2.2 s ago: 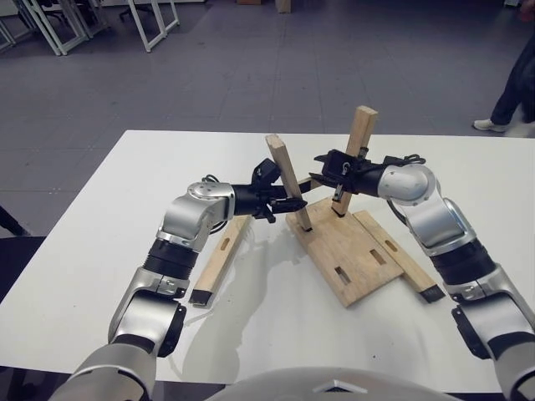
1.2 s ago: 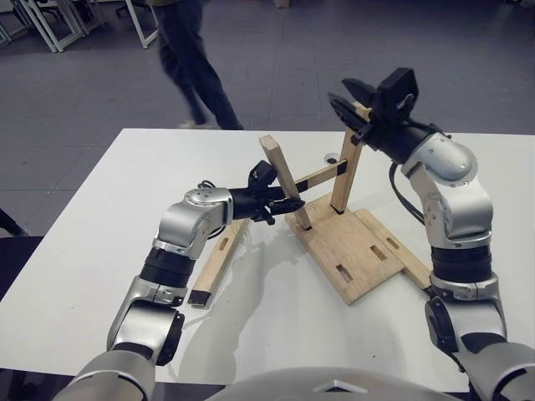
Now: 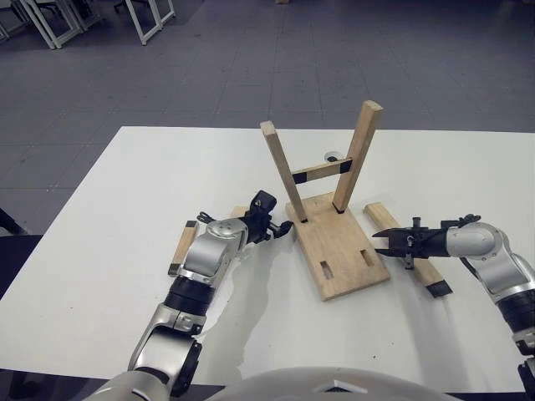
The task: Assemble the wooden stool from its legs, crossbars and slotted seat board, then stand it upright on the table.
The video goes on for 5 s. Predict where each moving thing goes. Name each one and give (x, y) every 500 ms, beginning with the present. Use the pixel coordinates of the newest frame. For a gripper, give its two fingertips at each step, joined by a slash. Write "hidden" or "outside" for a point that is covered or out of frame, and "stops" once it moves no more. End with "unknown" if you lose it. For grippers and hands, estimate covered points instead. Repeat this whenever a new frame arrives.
slotted wooden seat board: (338, 244) (319, 247) (319, 247) (325, 248) (331, 251) (324, 252) (316, 253) (312, 253) (312, 254) (311, 254) (308, 252)
wooden stool leg: (284, 170) (286, 163) (286, 163) (289, 165) (288, 169) (281, 170) (279, 168) (278, 167) (279, 169) (277, 169) (273, 169)
wooden stool leg: (357, 156) (365, 165) (365, 165) (369, 165) (368, 166) (360, 167) (360, 170) (359, 170) (360, 172) (357, 172) (353, 171)
short wooden crossbar: (322, 171) (325, 172) (325, 172) (328, 173) (327, 176) (320, 176) (318, 177) (318, 177) (319, 179) (316, 179) (313, 178)
left gripper: (293, 223)/(272, 209) (260, 188)/(234, 184) (242, 147)/(210, 147) (220, 157)/(193, 155) (282, 169)/(264, 157) (229, 34)/(204, 32) (262, 36)/(249, 36) outside (298, 166)/(292, 164) (266, 190)/(254, 188) (226, 219)/(207, 217)
right gripper: (374, 250)/(372, 236) (380, 206)/(385, 196) (400, 160)/(421, 155) (414, 162)/(432, 157) (373, 169)/(385, 162) (366, 225)/(371, 221) (351, 247)/(355, 243) (345, 250)/(350, 246) (347, 252)/(351, 247) (354, 241)/(360, 236) (364, 227)/(371, 222)

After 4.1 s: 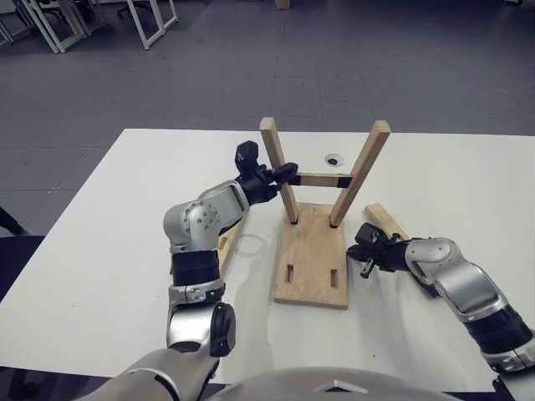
wooden stool leg: (360, 173) (356, 172) (352, 171) stops
short wooden crossbar: hidden hidden hidden (183, 248) (187, 248) (199, 243) (243, 223) (287, 203) (323, 187) (328, 186) (382, 202)
left gripper: (298, 166)/(292, 164) (258, 195)/(245, 194) (218, 225)/(198, 223) (185, 256)/(161, 255) (189, 260)/(172, 259) (202, 256)/(189, 254) (240, 241)/(228, 238) (278, 227)/(266, 222) (309, 214)/(297, 208) (307, 216)/(297, 207) (268, 222)/(257, 215)
right gripper: (347, 252)/(351, 247) (356, 238)/(362, 233) (365, 224)/(374, 219) (372, 213)/(382, 208) (370, 210)/(380, 205) (365, 204)/(375, 198) (352, 189)/(363, 184) (339, 173)/(351, 169) (330, 162)/(342, 158) (335, 165)/(347, 161) (389, 185)/(399, 181)

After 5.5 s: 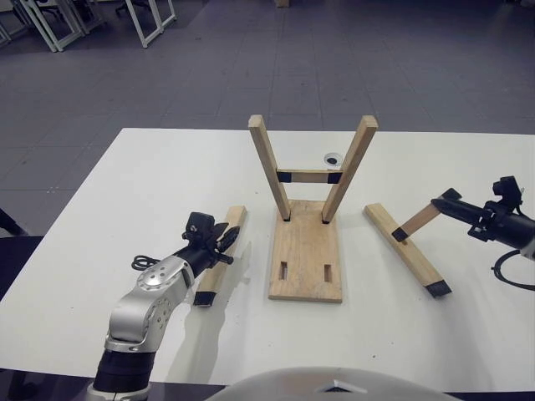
wooden stool leg: (408, 250) (408, 250) (404, 252) (404, 252) (404, 252) (404, 252) (405, 250) (408, 246) (409, 243) stops
short wooden crossbar: (426, 215) (431, 216) (420, 206) (425, 214) (428, 214) (425, 217) (419, 220) (415, 218) (414, 216) (415, 213) (416, 211)
left gripper: (240, 226)/(228, 222) (241, 231)/(230, 227) (246, 236)/(235, 234) (248, 243)/(237, 240) stops
right gripper: (431, 200)/(440, 197) (436, 202)/(445, 199) (422, 192)/(431, 189) (427, 202)/(436, 198) (429, 201)/(439, 198) (426, 204)/(435, 200) (419, 207)/(428, 203) (412, 208)/(421, 203) (408, 191)/(421, 186) (406, 163)/(424, 160) (406, 140)/(427, 137)

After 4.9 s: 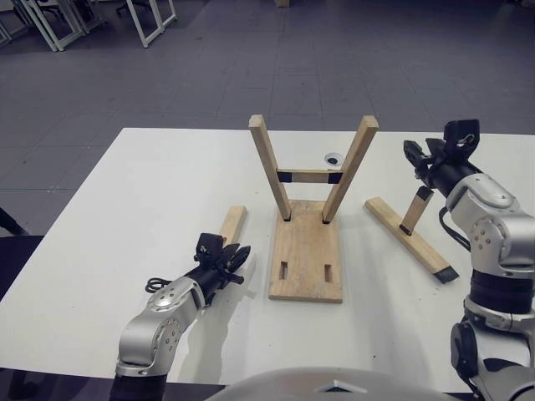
wooden stool leg: (411, 239) (411, 239) (411, 239) (411, 239) (411, 240) (415, 203) (397, 152) (341, 113) (299, 105) (284, 131) (272, 143)
short wooden crossbar: (416, 211) (415, 211) (415, 211) (415, 211) (415, 211) (433, 174) (442, 119) (417, 72) (391, 53) (368, 74) (338, 91)
left gripper: (251, 246)/(240, 243) (253, 247)/(242, 245) (255, 249)/(244, 246) (254, 247)/(243, 244) (254, 244)/(243, 242) (237, 222)/(226, 220) (243, 191)/(231, 190) (297, 168)/(283, 167) (333, 149)/(317, 150) (337, 150)/(320, 150) (319, 164)/(305, 160)
right gripper: (405, 141)/(426, 139) (410, 134)/(431, 132) (415, 126)/(435, 126) (409, 180)/(431, 174) (404, 234)/(427, 222) (409, 221)/(432, 211) (403, 180)/(422, 175) (369, 168)/(384, 156) (343, 173)/(353, 155) (329, 192)/(337, 171) (334, 199)/(333, 179)

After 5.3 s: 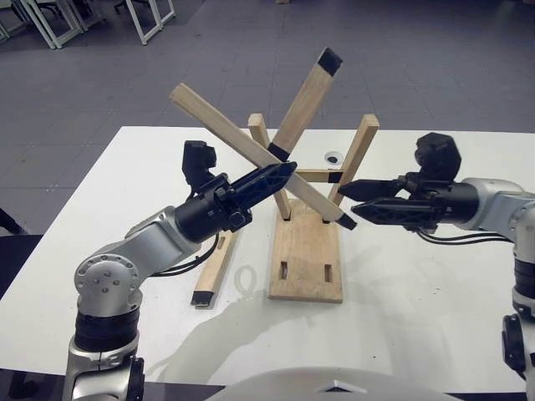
slotted wooden seat board: (306, 251) (306, 251) (306, 251) (324, 244) (324, 244) (324, 244) (324, 244) (314, 235) (314, 235) (312, 233) (307, 230)
wooden stool leg: (270, 168) (270, 168) (270, 168) (273, 169) (273, 169) (273, 169) (273, 169) (265, 158) (264, 159) (264, 157) (264, 154)
wooden stool leg: (349, 170) (349, 170) (349, 170) (347, 158) (347, 158) (347, 158) (347, 158) (338, 151) stops
short wooden crossbar: (309, 177) (309, 177) (309, 177) (311, 171) (311, 171) (311, 171) (311, 171) (303, 163) (301, 165) (301, 163) (300, 159)
wooden stool leg: (261, 155) (242, 194) (267, 228) (274, 217) (286, 222) (290, 228) (294, 234) (293, 233) (293, 234) (288, 231) (273, 223)
short wooden crossbar: (305, 104) (293, 176) (318, 220) (325, 207) (334, 211) (338, 219) (343, 227) (339, 226) (338, 228) (334, 227) (321, 223)
left gripper: (297, 165)/(283, 163) (275, 217)/(257, 199) (292, 251)/(279, 231) (298, 241)/(284, 221) (308, 244)/(296, 225) (311, 250)/(300, 230) (314, 256)/(303, 236) (308, 250)/(299, 231) (308, 252)/(298, 231) (303, 251)/(290, 229) (287, 247)/(266, 221)
right gripper: (351, 209)/(338, 190) (334, 257)/(334, 227) (325, 269)/(313, 242) (345, 255)/(329, 237) (345, 255)/(329, 237) (346, 256)/(336, 236) (348, 257)/(343, 235) (371, 258)/(367, 232) (357, 263)/(352, 236) (355, 265)/(350, 237) (346, 266)/(343, 239)

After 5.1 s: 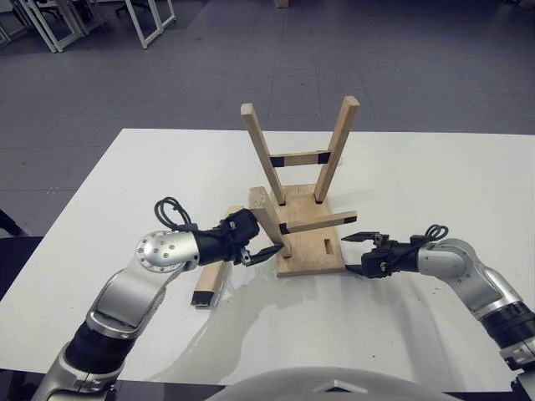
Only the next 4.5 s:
wooden stool leg: (270, 221) (256, 217) (252, 215) stops
short wooden crossbar: (318, 222) (304, 223) stops
wooden stool leg: (221, 256) (221, 256) (221, 256) (209, 244) (207, 244) (207, 244) (190, 194) (215, 89) (313, 55) (354, 68)
left gripper: (283, 246)/(261, 220) (208, 264)/(178, 251) (225, 282)/(199, 277) (206, 240)/(190, 236) (207, 230)/(187, 226) (213, 260)/(188, 256) (196, 224)/(171, 223) (217, 139)/(188, 135) (291, 121)/(262, 107) (307, 150)/(280, 132)
right gripper: (344, 267)/(341, 239) (333, 274)/(329, 246) (339, 265)/(337, 238) (359, 198)/(373, 174) (348, 171)/(368, 147) (339, 192)/(361, 164) (349, 176)/(370, 153) (359, 107)/(359, 104) (344, 51)/(308, 68) (328, 77)/(303, 83)

